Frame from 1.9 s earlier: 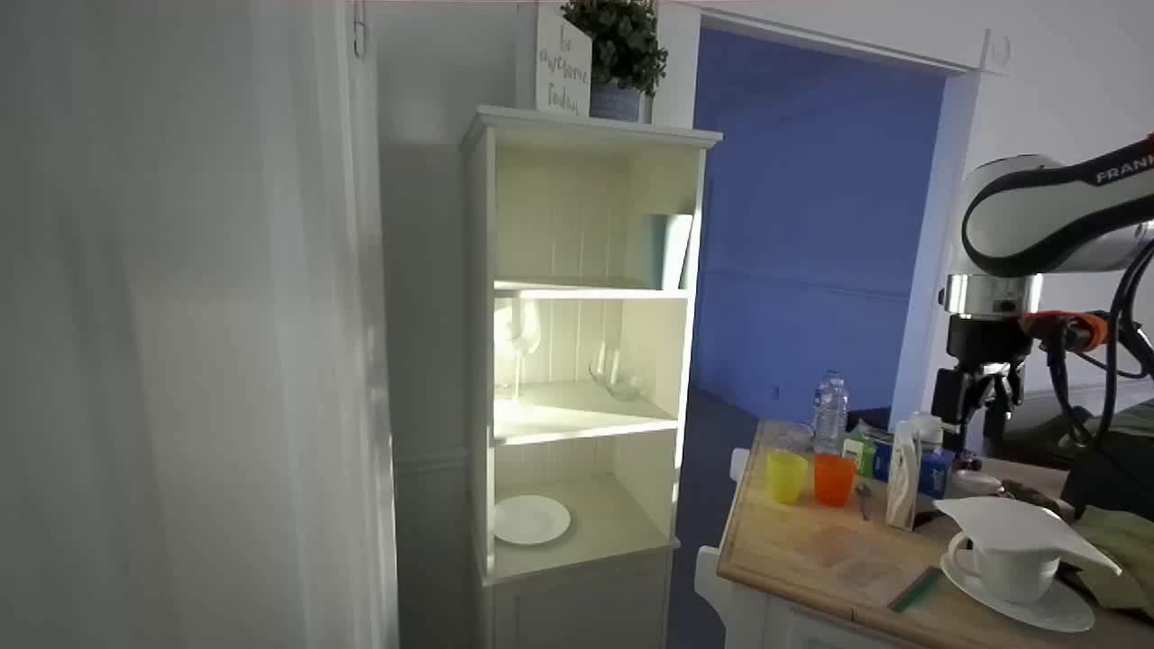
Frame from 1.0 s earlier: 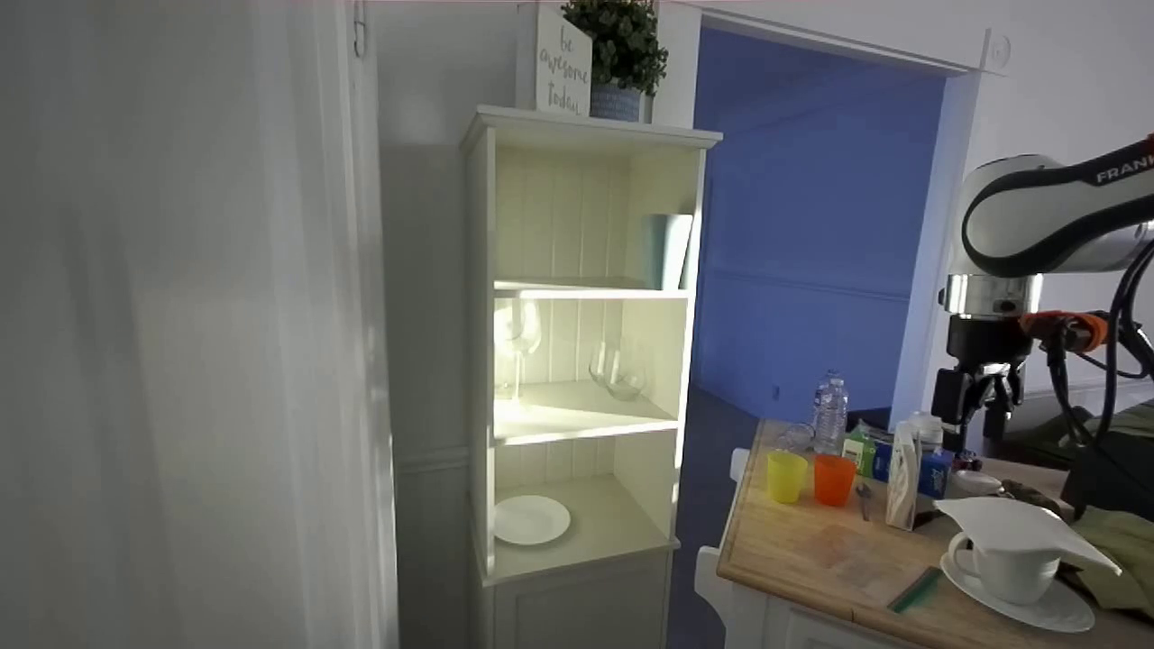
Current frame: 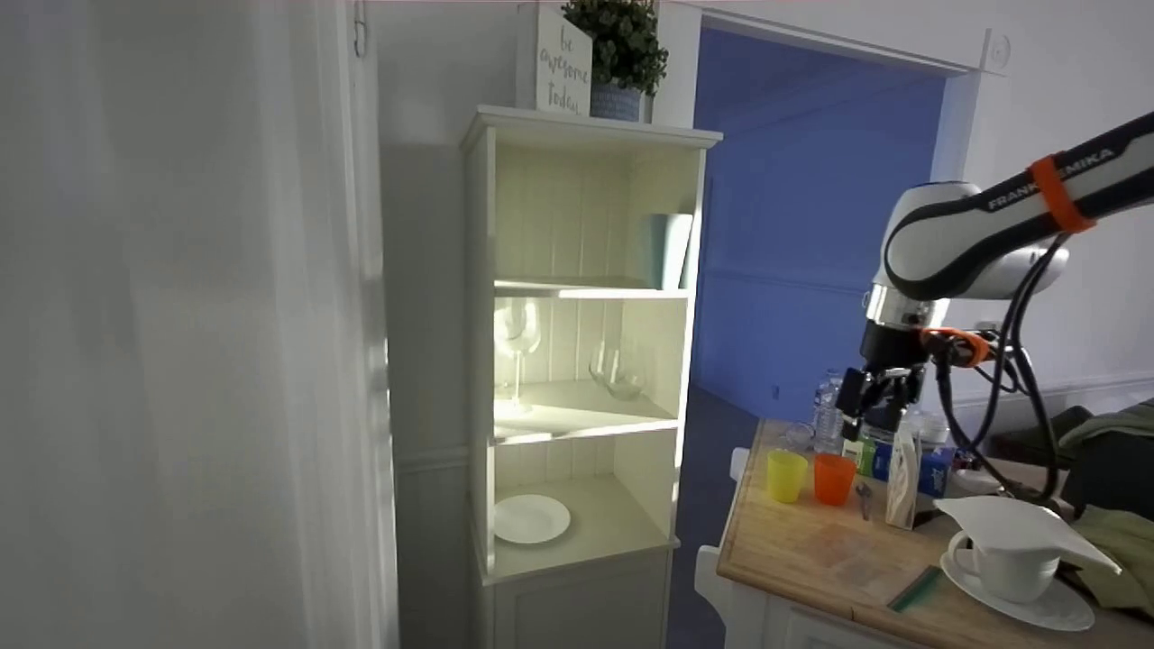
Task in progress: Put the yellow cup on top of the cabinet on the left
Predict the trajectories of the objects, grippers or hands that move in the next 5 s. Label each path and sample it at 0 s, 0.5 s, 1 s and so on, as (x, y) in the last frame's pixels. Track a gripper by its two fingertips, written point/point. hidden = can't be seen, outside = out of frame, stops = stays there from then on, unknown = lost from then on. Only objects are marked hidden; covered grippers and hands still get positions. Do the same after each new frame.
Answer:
gripper: (889, 430)/(852, 439) (828, 405)/(795, 415) (835, 417)/(802, 423) (830, 418)/(797, 425) (825, 446)/(793, 454) (815, 465)/(786, 474) (811, 465)/(785, 475) (798, 463)/(779, 476) (786, 456)/(771, 470) (786, 466)/(773, 479) (781, 476)/(776, 481)

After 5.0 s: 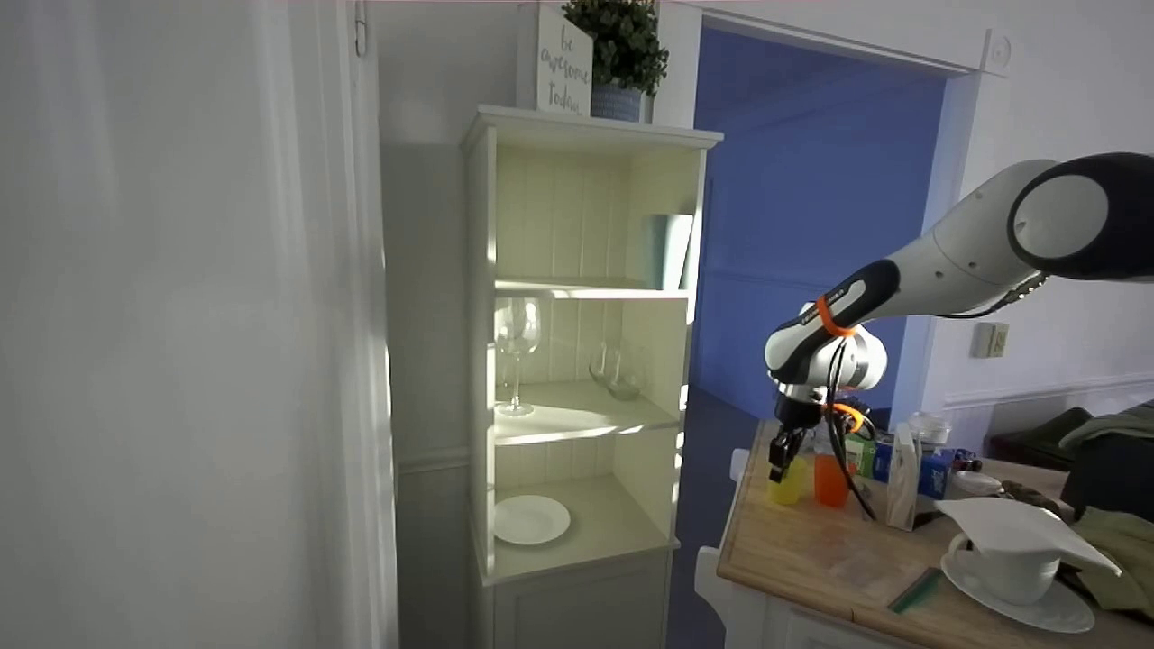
yellow plastic cup: (786, 476) (786, 476) (814, 490) (839, 513) (840, 532) (837, 537) (838, 544) stops
gripper: (781, 476)/(776, 481) (779, 469)/(778, 470) (800, 472)/(798, 472) (826, 504)/(824, 504) (825, 524)/(823, 525) (821, 527)/(819, 528) (823, 534)/(821, 535) (829, 540)/(818, 546) (845, 515)/(815, 530) (843, 440)/(792, 441) (851, 426)/(798, 419)

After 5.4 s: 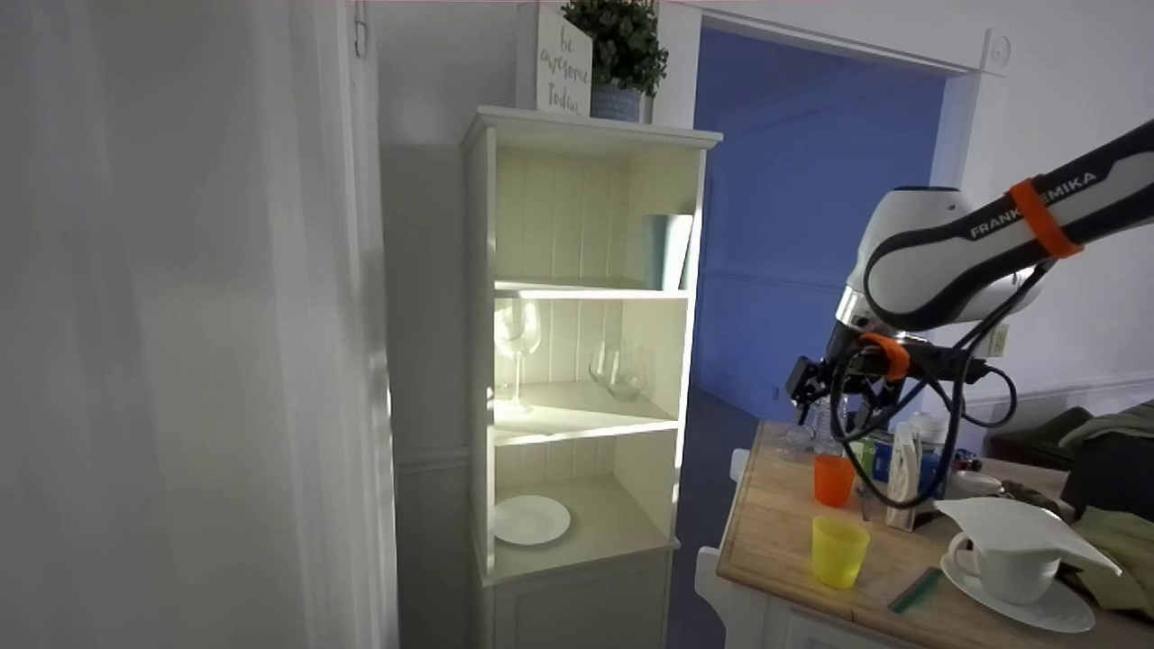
gripper: (856, 425)/(800, 421) (876, 476)/(809, 465) (856, 478)/(788, 466) (872, 513)/(803, 496) (881, 562)/(812, 544) (881, 566)/(811, 547) (879, 575)/(810, 551) (886, 579)/(819, 552) (880, 587)/(814, 563) (867, 580)/(803, 559) (858, 581)/(796, 562)

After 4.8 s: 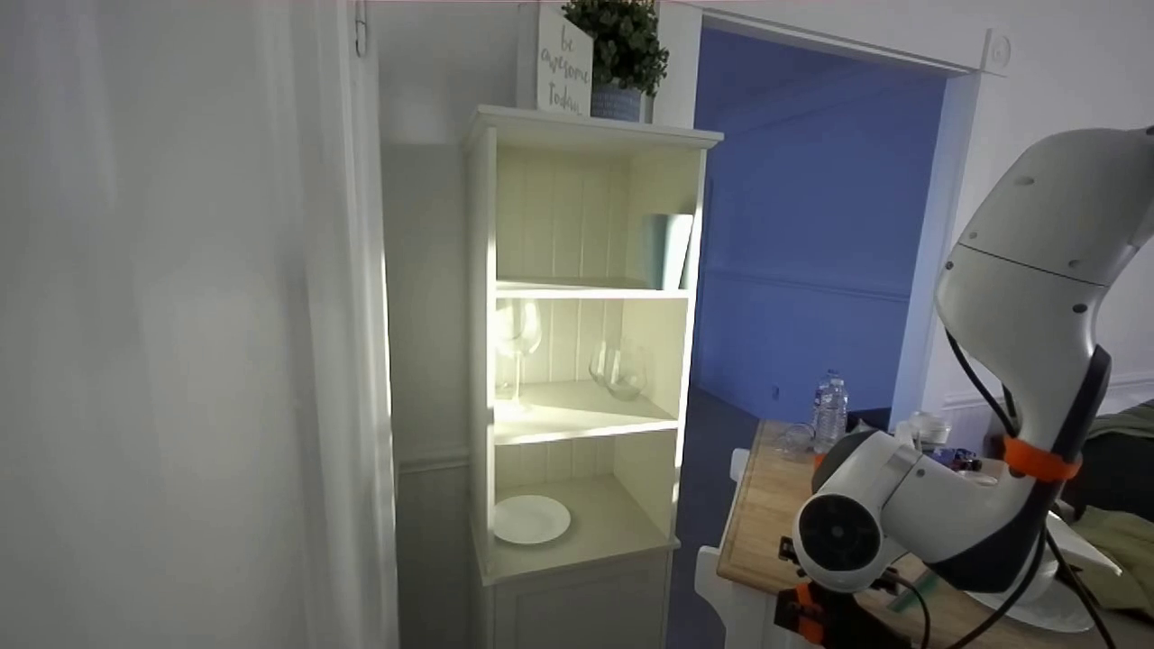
yellow plastic cup: hidden hidden hidden hidden hidden hidden (799, 198) (796, 180) (793, 154) (766, 119) (731, 76)
gripper: (862, 580)/(800, 560) (850, 580)/(790, 562) (833, 566)/(793, 554) (830, 563)/(789, 551) (824, 514)/(780, 502) (812, 407)/(767, 398) (818, 259)/(768, 255) (827, 154)/(776, 152) (821, 159)/(771, 157) (791, 138)/(742, 140) (753, 81)/(707, 86)

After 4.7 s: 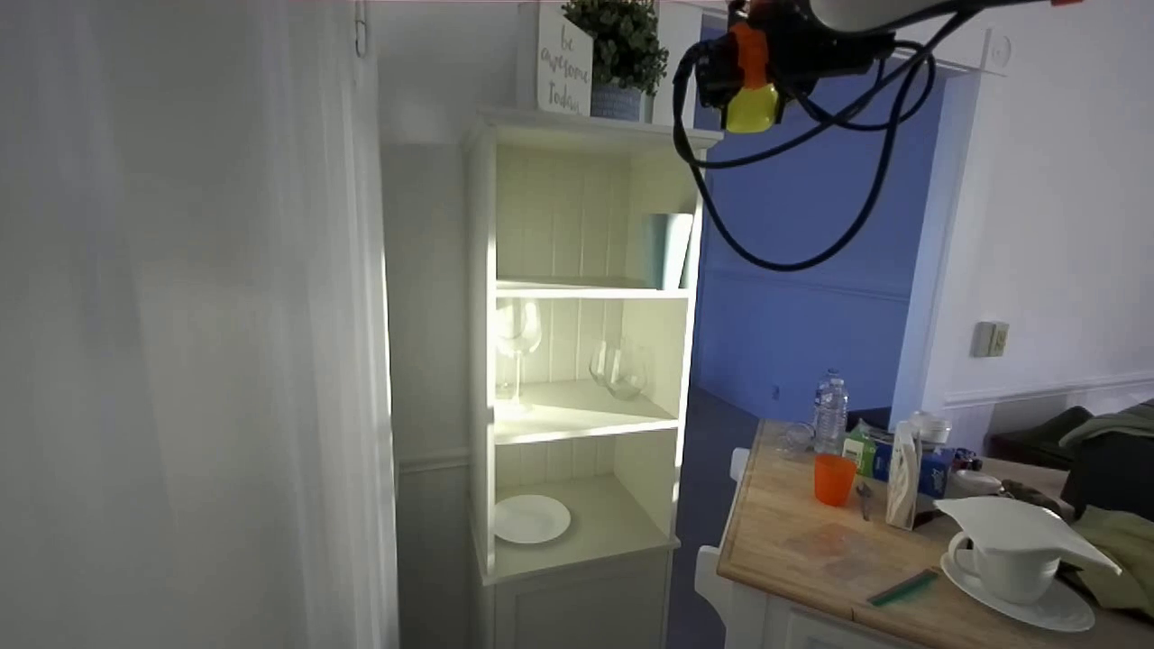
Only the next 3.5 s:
yellow plastic cup: (752, 105) (720, 62) (706, 73) (694, 87) (682, 101) stops
gripper: (776, 117)/(728, 121) (740, 72)/(696, 76) (717, 75)/(677, 76) (710, 102)/(673, 100) (701, 118)/(666, 116) (697, 123)/(662, 122) (705, 117)/(655, 115) (732, 105)/(678, 107)

